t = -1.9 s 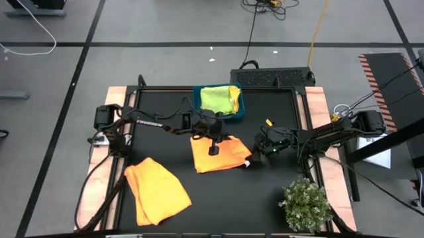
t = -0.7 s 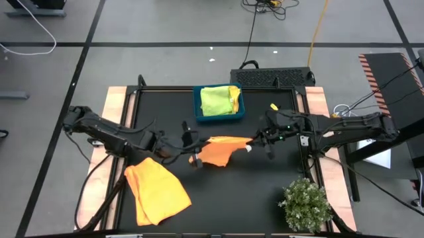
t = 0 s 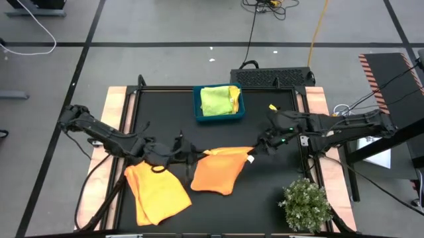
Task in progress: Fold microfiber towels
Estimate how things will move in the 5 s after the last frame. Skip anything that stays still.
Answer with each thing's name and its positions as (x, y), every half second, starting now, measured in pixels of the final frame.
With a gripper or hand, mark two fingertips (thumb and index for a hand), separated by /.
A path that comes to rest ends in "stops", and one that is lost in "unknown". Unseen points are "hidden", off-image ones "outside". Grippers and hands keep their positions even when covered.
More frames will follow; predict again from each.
orange microfiber towel with white tag: (221, 170) (213, 157) (210, 157) (207, 158) (206, 160) (208, 161) stops
left gripper: (209, 154)/(208, 155) (203, 136)/(203, 138) (199, 139)/(198, 141) (195, 143)/(194, 144) (193, 153)/(192, 155) (192, 158)/(191, 163) (189, 155)/(187, 161) (187, 152)/(185, 159) (194, 150)/(192, 156) (199, 148)/(199, 154) (201, 143)/(202, 152)
right gripper: (247, 152)/(248, 154) (235, 139)/(236, 141) (231, 145)/(232, 147) (227, 150)/(228, 152) (224, 162)/(225, 164) (225, 169)/(226, 173) (229, 162)/(230, 169) (231, 156)/(233, 164) (228, 152)/(228, 160) (225, 148)/(223, 156) (227, 149)/(224, 155)

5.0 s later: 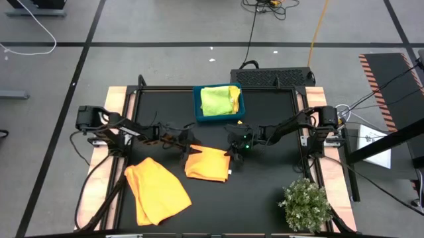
orange microfiber towel with white tag: (208, 163) (208, 164) (208, 164) (209, 163) (213, 152) (216, 142) (218, 132) (218, 122) (218, 112) stops
left gripper: (201, 143)/(202, 152) (201, 143)/(201, 152) (201, 143)/(201, 152) (201, 142)/(200, 151) (202, 137)/(202, 143) (203, 132)/(203, 136) (204, 125)/(204, 127) (204, 114)/(204, 115) (204, 102)/(203, 104) stops
right gripper: (227, 149)/(224, 155) (227, 151)/(224, 156) (226, 153)/(223, 157) (226, 152)/(224, 156) (227, 142)/(226, 146) (228, 133)/(228, 135) (229, 123)/(230, 125) (231, 113)/(232, 115) (233, 103)/(234, 105) stops

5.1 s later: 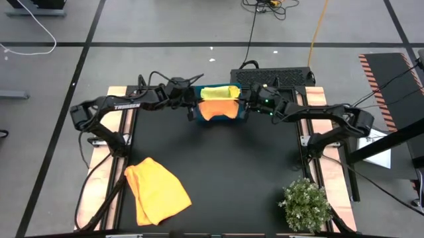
left gripper: (205, 100)/(204, 101) (205, 94)/(204, 95) (205, 94)/(203, 97) (201, 91)/(200, 106) (195, 107)/(193, 117) (188, 122)/(187, 129) (185, 139)/(185, 143) (187, 149)/(187, 153) (188, 158)/(187, 163) (186, 166)/(185, 170) (193, 180)/(190, 184)
right gripper: (234, 100)/(235, 101) (235, 94)/(236, 96) (235, 95)/(236, 97) (239, 92)/(238, 108) (242, 105)/(241, 118) (244, 119)/(244, 128) (253, 131)/(252, 138) (248, 140)/(248, 147) (242, 149)/(242, 155) (236, 160)/(236, 168) (224, 174)/(225, 181)
hand on the left: outside (172, 236)/(170, 232) (175, 231)/(172, 227) (172, 229)/(170, 223) outside outside outside outside outside outside outside

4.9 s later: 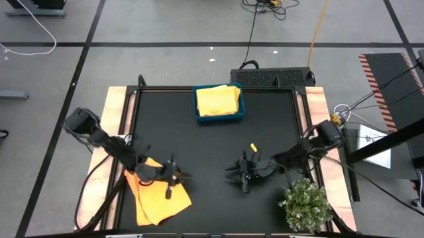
orange microfiber towel: (156, 191) (156, 191) (156, 191) (156, 191) (156, 191) (156, 191) (157, 190) (168, 182) (172, 181) stops
left gripper: (192, 175)/(189, 180) (195, 197)/(193, 202) (179, 208)/(171, 209) (170, 213)/(159, 214) (168, 213)/(156, 215) (166, 210)/(156, 213) (166, 207)/(162, 209) (183, 195)/(181, 197) (189, 194)/(186, 195) (190, 196)/(187, 197) (185, 200)/(176, 201)
right gripper: (225, 170)/(225, 177) (221, 192)/(224, 198) (217, 193)/(221, 200) (217, 192)/(219, 200) (215, 193)/(217, 201) (214, 194)/(215, 202) (212, 191)/(214, 199) (211, 189)/(212, 197) (209, 188)/(211, 195) (208, 186)/(209, 192) (208, 183)/(209, 186)

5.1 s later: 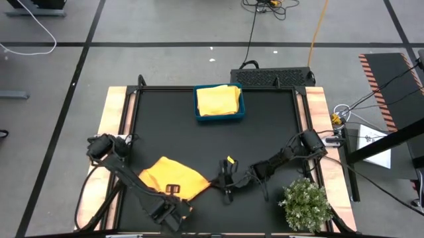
orange microfiber towel: (173, 183) (173, 185) (174, 184) (174, 183) (175, 182) (175, 182) (175, 182) (178, 188) (178, 189) stops
left gripper: (184, 201)/(174, 202) (168, 206)/(159, 208) (172, 205)/(164, 205) (176, 203)/(169, 202) (179, 203)/(173, 200) (176, 205)/(170, 201) (178, 203)/(172, 200) (188, 216)/(177, 210) (193, 214)/(182, 208) (188, 212)/(183, 207) (185, 215)/(182, 212)
right gripper: (208, 182)/(209, 184) (208, 177)/(209, 179) (209, 175)/(210, 177) (209, 173)/(210, 175) stops

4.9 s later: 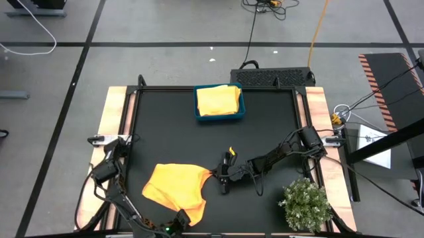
orange microfiber towel: (178, 190) (185, 195) (192, 201) (197, 208) (199, 202) (200, 178) (200, 178) (202, 188) (203, 189) (203, 177) (204, 179)
left gripper: (186, 214)/(183, 211) (179, 218)/(176, 217) (171, 222)/(170, 223) (164, 223)/(162, 225) (160, 209)/(158, 211) (159, 180)/(158, 182) (158, 175)/(157, 177) (159, 179)/(157, 180) (160, 172)/(159, 174) (166, 160)/(165, 162) (168, 168)/(167, 170)
right gripper: (209, 171)/(210, 173) (217, 176)/(217, 178) (224, 181)/(225, 183) (234, 187)/(235, 189) (242, 181)/(243, 183) (240, 158)/(241, 160) (240, 155)/(241, 157) (245, 159)/(246, 161) (248, 155)/(249, 157) (244, 150)/(245, 152) (247, 164)/(248, 166)

